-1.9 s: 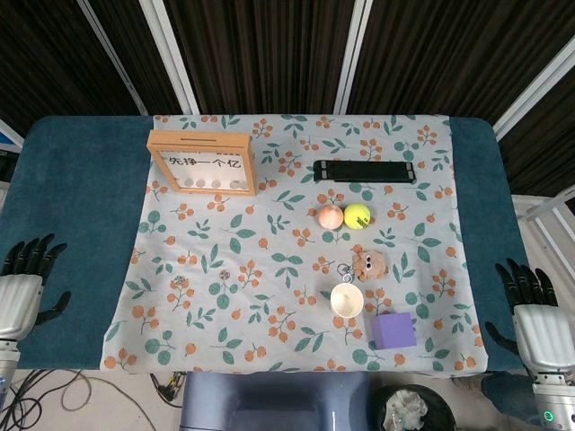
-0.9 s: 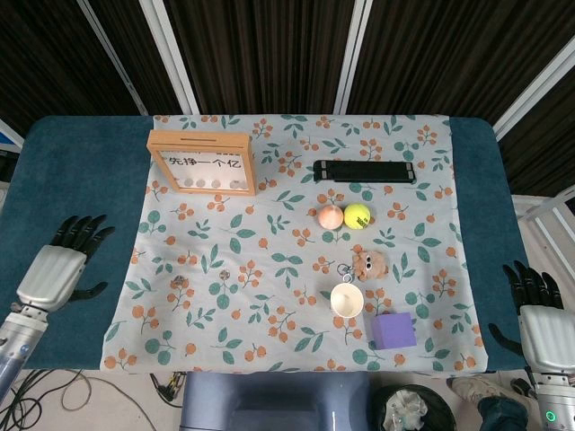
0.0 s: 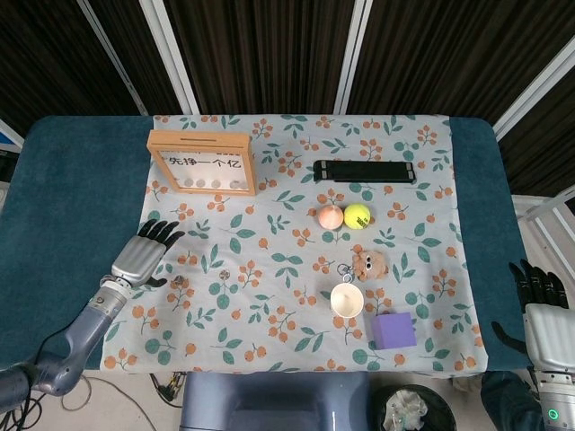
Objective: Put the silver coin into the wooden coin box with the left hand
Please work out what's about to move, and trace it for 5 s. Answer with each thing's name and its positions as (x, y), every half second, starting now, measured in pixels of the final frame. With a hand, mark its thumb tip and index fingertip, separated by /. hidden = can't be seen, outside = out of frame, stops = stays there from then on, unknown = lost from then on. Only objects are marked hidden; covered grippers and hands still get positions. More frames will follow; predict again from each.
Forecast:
silver coin: (179, 279) (179, 279) (179, 279) (179, 279) (179, 279) (179, 279) (179, 279) (179, 279) (174, 268) (139, 218) (146, 171)
left robot hand: (166, 280)/(184, 233) (174, 281)/(191, 234) (177, 282)/(195, 237) (179, 284)/(199, 240) (181, 285)/(200, 244) (183, 281)/(193, 262) (183, 280)/(181, 276) (180, 281)/(179, 277) (176, 269)/(175, 265) (141, 220)/(139, 215) (147, 173)/(145, 168)

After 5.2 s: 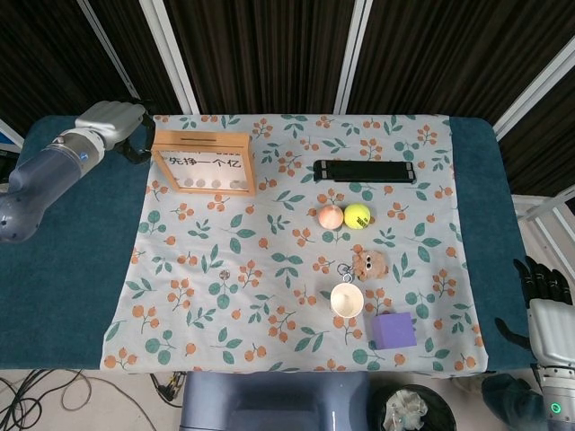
silver coin: (148, 152) (168, 138) (181, 132) (190, 133) (196, 136) (201, 136) (205, 145) (215, 182) stops
left robot hand: (149, 154)/(147, 149) (169, 140)/(168, 135) (182, 134)/(180, 130) (190, 135)/(190, 130) (197, 138)/(196, 134) (200, 138)/(201, 133) (203, 139)/(203, 134) (208, 140)/(211, 127) (229, 141)/(241, 104) (234, 210)/(249, 168) (207, 265)/(217, 228)
right robot hand: (497, 319)/(515, 260) (501, 317)/(522, 258) stops

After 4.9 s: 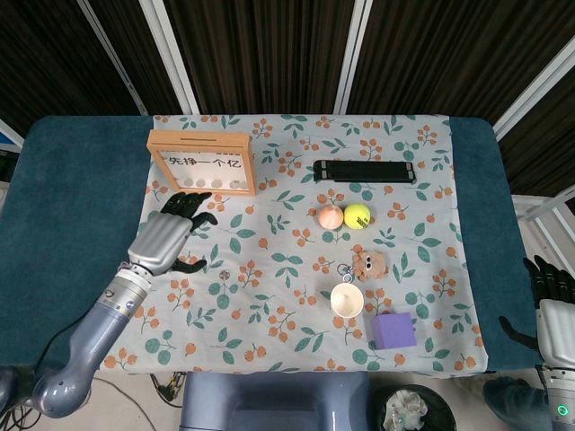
left robot hand: (205, 262)/(216, 224) (215, 275)/(223, 243) (222, 276)/(229, 247) (226, 276)/(233, 249) (226, 277)/(233, 249) (226, 277)/(233, 249) (226, 278)/(234, 250) (226, 278)/(233, 252) (228, 274)/(232, 259) (229, 273)/(228, 269) (226, 273)/(226, 268)

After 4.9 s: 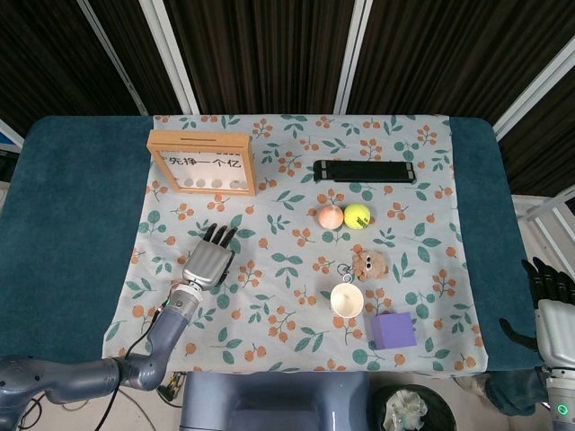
silver coin: (226, 272) (222, 268) (225, 249) (208, 210) (196, 153) (189, 131) (190, 133) (193, 136) (195, 138) (197, 140) (200, 139)
left robot hand: (226, 274)/(226, 269) (223, 269)/(223, 265) (226, 252)/(225, 247) (208, 212)/(208, 207) (197, 155)/(195, 150) (190, 134)/(189, 129) (191, 135)/(190, 131) (194, 138)/(193, 134) (196, 141)/(195, 136) (198, 142)/(197, 137) (201, 142)/(199, 137)
right robot hand: (500, 319)/(523, 260) (500, 320)/(521, 261) (500, 320)/(521, 261) (502, 318)/(525, 260) (504, 316)/(530, 258) stops

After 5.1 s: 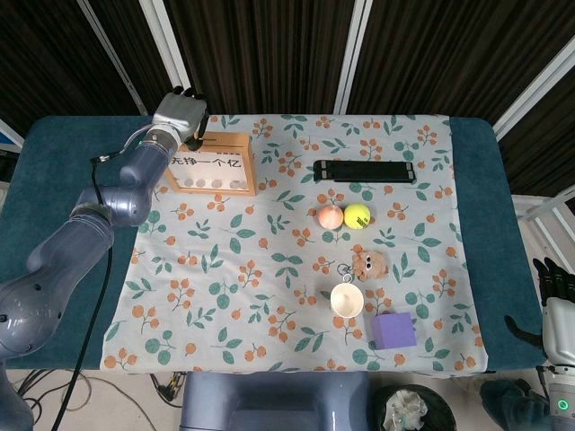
silver coin: (200, 139) (201, 139) (201, 139) (202, 139) (203, 139) (205, 149) (213, 177) (216, 184) stops
left robot hand: (201, 142)/(199, 137) (202, 141)/(201, 136) (202, 141)/(201, 136) (203, 140)/(202, 136) (204, 140)/(203, 136) (203, 140)/(203, 135) (204, 140)/(204, 135) (196, 125)/(200, 106) (121, 169)/(125, 140) (82, 237)/(85, 205) (80, 274)/(81, 241)
right robot hand: (506, 316)/(534, 260) (506, 317)/(534, 260) (506, 317)/(534, 260) (506, 317)/(534, 260) (506, 317)/(533, 260) (505, 317)/(532, 260) (505, 316)/(532, 260) (505, 315)/(532, 259) (499, 312)/(520, 253) (487, 314)/(494, 256) (482, 314)/(487, 258)

